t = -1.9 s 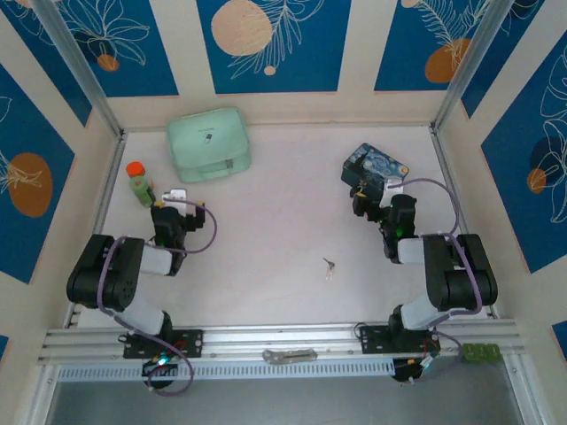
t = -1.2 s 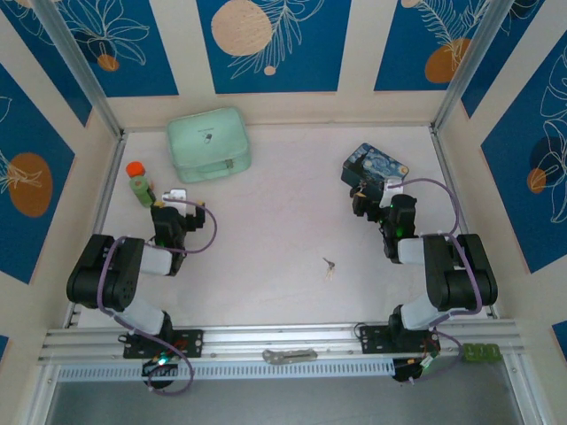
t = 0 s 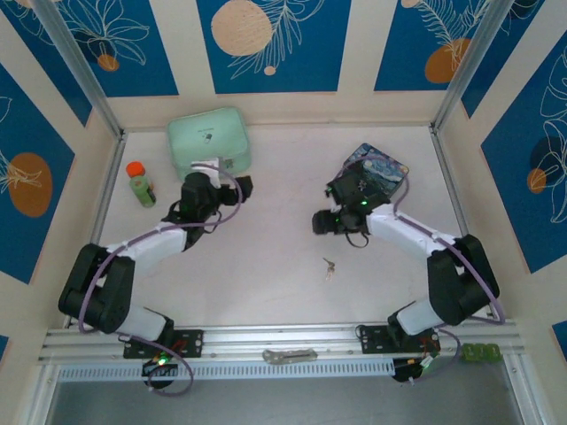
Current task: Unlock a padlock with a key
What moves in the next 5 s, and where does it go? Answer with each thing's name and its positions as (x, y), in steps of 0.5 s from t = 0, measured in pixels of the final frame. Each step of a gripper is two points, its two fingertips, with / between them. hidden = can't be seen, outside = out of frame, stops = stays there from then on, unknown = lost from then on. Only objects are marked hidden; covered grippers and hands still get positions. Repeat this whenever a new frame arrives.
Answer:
small silver keys on ring: (330, 267) (330, 268) (328, 266) (317, 252) (304, 224) (298, 220) (294, 216) (295, 214) (293, 218) (289, 215) (287, 212)
left gripper: (209, 176)/(248, 178) (226, 186)/(262, 188) (225, 184)/(261, 185) (234, 184)/(266, 182) (271, 203)/(286, 194) (279, 208)/(292, 201) (286, 212)/(296, 206) (288, 210)/(294, 203) (294, 208)/(296, 201) (295, 204)/(297, 199) (286, 202)/(293, 193)
right gripper: (315, 227)/(335, 212) (320, 262)/(332, 256) (322, 260)/(327, 258) (312, 243)/(315, 242) (301, 221)/(303, 223) (298, 217)/(300, 219) (296, 213)/(298, 216) (297, 210)/(298, 214) (295, 209)/(296, 213) (291, 210)/(291, 213) (290, 208)/(291, 211)

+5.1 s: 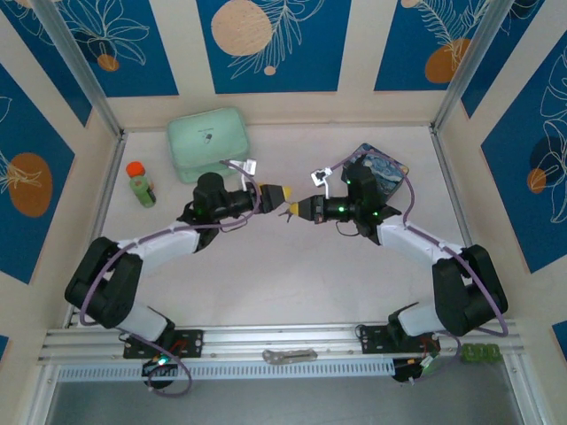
blue Starry Night tin box: (375, 174) (375, 174) (375, 174) (375, 174) (375, 174) (372, 174) (332, 177) (292, 187) (286, 190) (279, 194) (276, 196)
small black padlock: hidden hidden hidden hidden (356, 190) (356, 190) (330, 197) (298, 207) (293, 210) (289, 213) (286, 215)
left gripper: (283, 201)/(291, 191) (287, 203)/(293, 194) (288, 203)/(292, 196) (286, 202)/(288, 198) (282, 204)/(283, 200) (282, 203)/(283, 199) (281, 204)/(283, 201) (280, 206)/(282, 203) (283, 206)/(285, 202) (287, 206)/(289, 202) (288, 207)/(291, 202)
right gripper: (290, 208)/(291, 211) (291, 206)/(292, 208) (296, 200)/(302, 206) (307, 189)/(328, 203) (388, 160)/(400, 168) (377, 161)/(388, 168) (338, 165)/(350, 171) (296, 172)/(304, 177) (294, 184)/(299, 188) (292, 196)/(295, 200) (293, 203)/(294, 207)

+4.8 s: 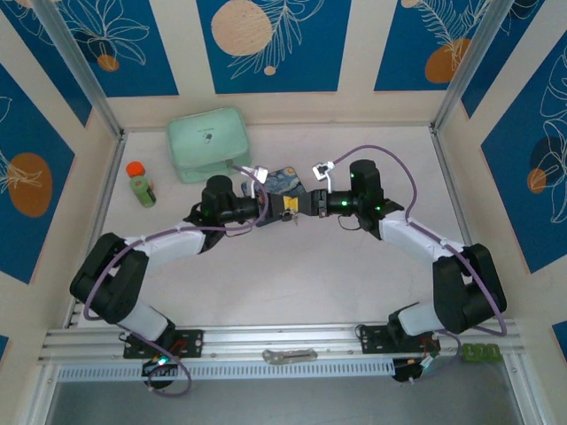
small silver keys on ring: (293, 213) (295, 210) (301, 208) (326, 210) (325, 210) (324, 209) (322, 210) (319, 214) (311, 220) (303, 221) (299, 219)
blue Starry Night tin box: (276, 196) (276, 196) (276, 195) (275, 191) (274, 191) (276, 188) (278, 185) (278, 186) (284, 184) (289, 183) (290, 183)
small black padlock: (286, 215) (287, 215) (287, 215) hidden hidden hidden hidden hidden (288, 204) stops
left gripper: (289, 206)/(291, 202) (288, 207)/(291, 202) (286, 209)/(291, 204) (279, 214)/(296, 216) (275, 214)/(288, 215) (278, 211)/(287, 210) (282, 208)/(290, 206) (282, 209)/(287, 206) (291, 207)/(293, 201) stops
right gripper: (291, 203)/(292, 207) (296, 204)/(297, 208) (304, 205)/(305, 209) (327, 207)/(328, 211) (326, 207)/(327, 210) (325, 206)/(326, 210) (322, 208)/(323, 212) (320, 211)/(321, 215) (313, 217)/(314, 221) (305, 219)/(305, 222) (301, 217)/(301, 220)

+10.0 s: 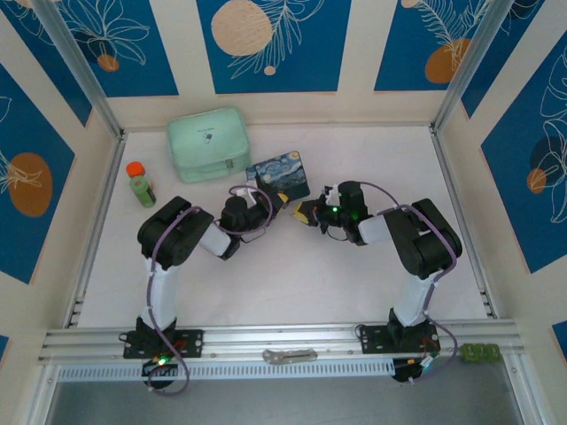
blue Starry Night tin box: (278, 179) (281, 181) (282, 181) (283, 181) (283, 181) (283, 182) (283, 180) (283, 181) (283, 183) (284, 188) (288, 193)
small black padlock: (283, 201) (285, 202) (286, 203) (286, 202) (286, 203) (286, 202) (286, 200) (285, 199) (284, 199) (286, 203) (290, 211)
left gripper: (285, 205)/(287, 197) (287, 206)/(289, 200) (289, 206)/(290, 200) (289, 205)/(291, 199) (289, 205)/(291, 199) (289, 205)/(291, 198) (289, 204)/(291, 197) (288, 203)/(290, 196) (287, 202)/(289, 195) (288, 207)/(290, 200) (291, 214)/(295, 207)
right gripper: (294, 210)/(294, 213) (297, 210)/(297, 213) (299, 209)/(299, 213) (299, 208)/(299, 211) (299, 209)/(299, 214) (294, 206)/(294, 210) (294, 204)/(293, 208) (293, 204)/(292, 208) (292, 204)/(290, 208) (293, 208)/(290, 213) (301, 213)/(298, 227)

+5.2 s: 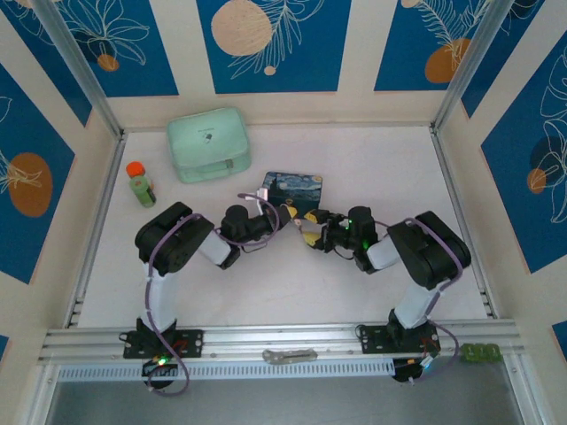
small silver keys on ring: (299, 224) (297, 230) (296, 234) (297, 234) hidden (290, 235) (289, 235) (288, 235) (289, 234) hidden hidden
small black padlock: (291, 214) (290, 221) (289, 226) (290, 227) hidden hidden hidden hidden hidden hidden hidden
left gripper: (293, 216)/(297, 210) (290, 222)/(294, 215) (278, 219)/(281, 211) (261, 210)/(262, 200) (255, 210)/(256, 198) (254, 210)/(255, 198) (255, 208)/(256, 196) (258, 200)/(263, 183) (263, 200)/(268, 183) stops
right gripper: (305, 215)/(303, 234) (319, 212)/(323, 230) (314, 210)/(323, 224) (287, 218)/(301, 220) (277, 232)/(292, 224) (281, 230)/(289, 225) (282, 229)/(288, 225) (281, 229)/(287, 224) stops

